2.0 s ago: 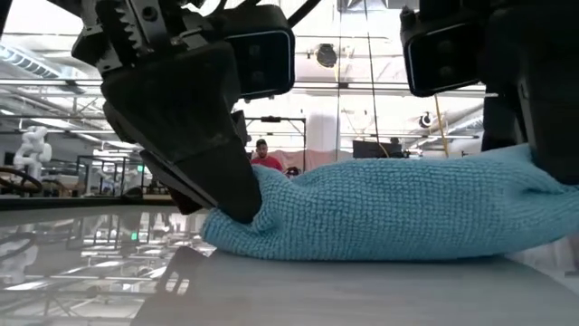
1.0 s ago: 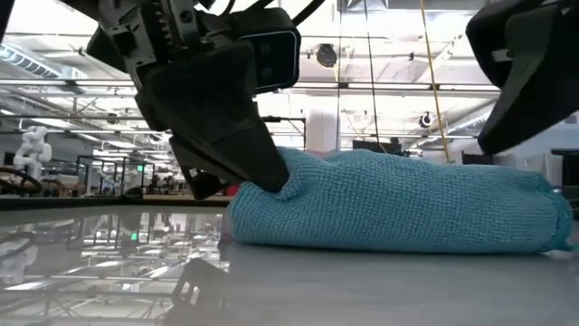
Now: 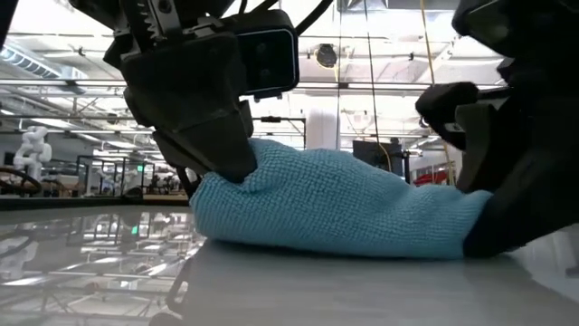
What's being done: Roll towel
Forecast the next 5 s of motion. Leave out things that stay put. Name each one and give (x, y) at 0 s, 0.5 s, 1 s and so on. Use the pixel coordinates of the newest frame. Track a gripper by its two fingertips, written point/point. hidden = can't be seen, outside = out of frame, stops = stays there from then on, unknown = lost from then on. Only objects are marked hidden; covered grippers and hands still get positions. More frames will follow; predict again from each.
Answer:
blue towel: (344, 205) (380, 192) (359, 194) (339, 196) (336, 197) (347, 202) (365, 213) (367, 219) (357, 223) (347, 219) (313, 207)
robot's left gripper: (245, 179)/(245, 178) (266, 148)/(265, 146) (204, 159)/(203, 156) (171, 174)/(171, 171) (151, 174)/(151, 170) (153, 199)/(152, 185) (134, 227)/(133, 182) (156, 202)/(150, 174) (243, 193)/(242, 178) (231, 167)/(229, 155) (209, 94)/(204, 80)
robot's right gripper: (463, 253)/(450, 246) (518, 243)/(516, 243) (513, 205)/(512, 206) (467, 202)/(466, 203) (478, 206)/(477, 207) (493, 215)/(492, 217) (500, 177)/(468, 219) (451, 86)/(419, 139) (361, 186)/(350, 201) (320, 220)/(318, 225) (313, 214)/(316, 218)

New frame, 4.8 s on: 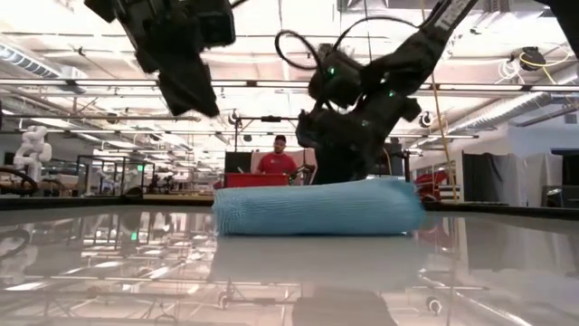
blue towel: (318, 208) (306, 206) (310, 206) (315, 206) (319, 207) (321, 207) (320, 206) (322, 206) (322, 209) (322, 209) (327, 201)
robot's left gripper: (215, 115)/(212, 102) (205, 97)/(195, 86) (244, 152)/(224, 157) (262, 194)/(249, 205) (266, 215)/(253, 223) (264, 218)/(258, 221) (261, 219)/(260, 220) (262, 219)/(261, 219) (262, 219)/(261, 219) (262, 216)/(261, 217) (263, 185)/(262, 184)
robot's right gripper: (311, 217)/(314, 221) (321, 211)/(324, 215) (321, 172)/(325, 181) (335, 124)/(332, 135) (380, 155)/(371, 158) (384, 188)/(369, 180) (369, 214)/(362, 202) (359, 174)/(348, 163) (362, 216)/(347, 196) (362, 221)/(361, 219) (377, 201)/(377, 201)

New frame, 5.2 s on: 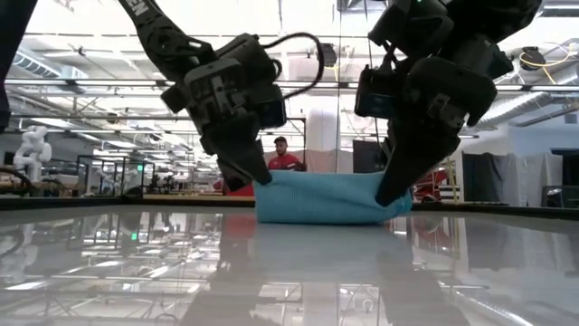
blue towel: (330, 197) (341, 203) (351, 206) (349, 206) (347, 207) (344, 209) (344, 211) (346, 213) (347, 213) (348, 205) (343, 197)
robot's left gripper: (264, 182)/(264, 180) (268, 195)/(269, 193) (281, 208)/(282, 206) (277, 211)/(278, 209) (277, 214)/(278, 212) (283, 197)/(282, 176) (295, 140)/(277, 136) (297, 196)/(272, 209) (280, 224)/(270, 227) (272, 212)/(272, 211) (274, 194)/(274, 193)
robot's right gripper: (384, 203)/(384, 203) (399, 205)/(399, 205) (407, 189)/(404, 206) (426, 149)/(403, 152) (418, 206)/(394, 196) (412, 230)/(399, 223) (406, 230)/(405, 230) (407, 232)/(406, 232) (407, 232)/(406, 232) (408, 204)/(408, 205) (418, 196)/(418, 198)

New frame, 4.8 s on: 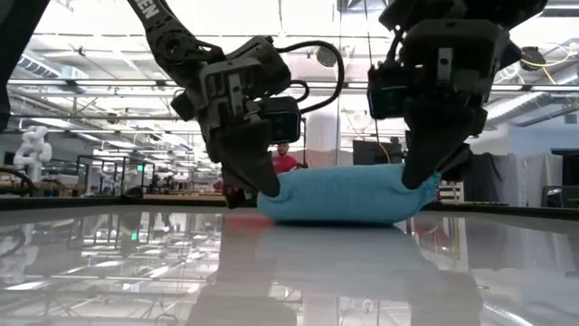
blue towel: (346, 195) (337, 200) (328, 206) (326, 207) (323, 206) (320, 203) (318, 202) (320, 205) (324, 210) (329, 214) (334, 202)
robot's left gripper: (269, 198)/(269, 197) (260, 204)/(260, 202) (252, 210)/(253, 209) (254, 210)/(254, 209) (253, 209)/(254, 207) (250, 190)/(251, 184) (241, 139)/(237, 108) (268, 95)/(244, 84) (268, 178)/(238, 187) (267, 211)/(248, 223) (251, 207)/(251, 207)
robot's right gripper: (414, 189)/(415, 191) (410, 206)/(412, 209) (426, 180)/(422, 201) (427, 175)/(400, 167) (402, 207)/(379, 192) (391, 231)/(378, 222) (397, 236)/(396, 236) (403, 236)/(402, 236) (403, 235)/(401, 235) (401, 233)/(400, 234) (411, 203)/(410, 204)

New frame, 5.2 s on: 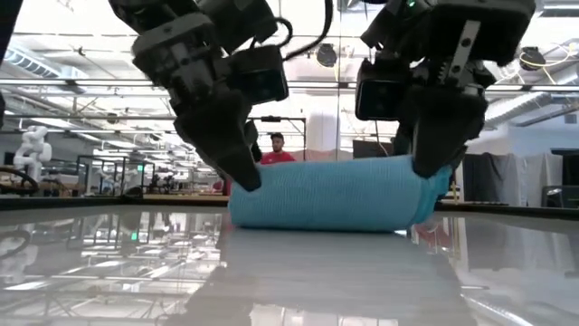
blue towel: (337, 195) (326, 197) (315, 198) (314, 200) (298, 203) (275, 202) (274, 199) (285, 195) (275, 199) (265, 202) (257, 201)
robot's left gripper: (249, 192)/(248, 191) (227, 206)/(227, 205) (227, 214)/(227, 213) (240, 211)/(240, 210) (245, 204)/(245, 203) (239, 196)/(239, 196) (239, 188)/(239, 186) (207, 200)/(206, 198) (179, 209)/(178, 208) (161, 215)/(159, 214) (158, 217)/(156, 215)
robot's right gripper: (423, 179)/(423, 181) (391, 157)/(391, 168) (396, 157)/(381, 175) (425, 151)/(391, 145) (393, 205)/(367, 189) (353, 198)/(335, 181) (346, 201)/(329, 187) (349, 183)/(347, 183) (350, 174)/(350, 176) (334, 196)/(335, 204) (332, 148)/(334, 179)

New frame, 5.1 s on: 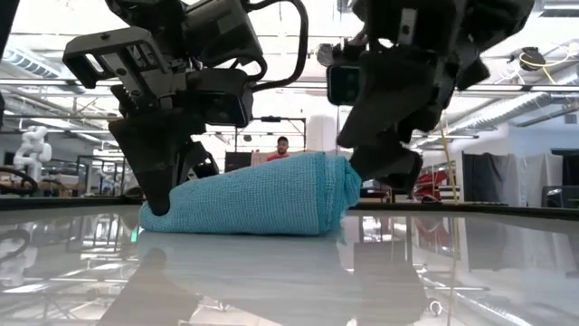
blue towel: (255, 199) (255, 199) (255, 200) (238, 202) (233, 208) (233, 202) (245, 203) (254, 205) (261, 210) (270, 207) (274, 202)
robot's left gripper: (158, 216)/(157, 215) (161, 216)/(159, 214) (161, 214)/(159, 213) (154, 211)/(152, 209) (154, 211)/(152, 209) (167, 167)/(157, 156) (195, 94)/(169, 83) (193, 159)/(122, 154) (192, 235)/(139, 250) (189, 222)/(186, 222) (171, 217)/(169, 215)
robot's right gripper: (343, 142)/(343, 177) (436, 75)/(379, 107) (358, 145)/(317, 149) (327, 185)/(304, 180) (320, 229)/(302, 221) (313, 233)/(311, 233) (337, 228)/(336, 229) (333, 221)/(332, 223) (331, 219)/(331, 222) (344, 198)/(344, 201) (353, 181)/(355, 203)

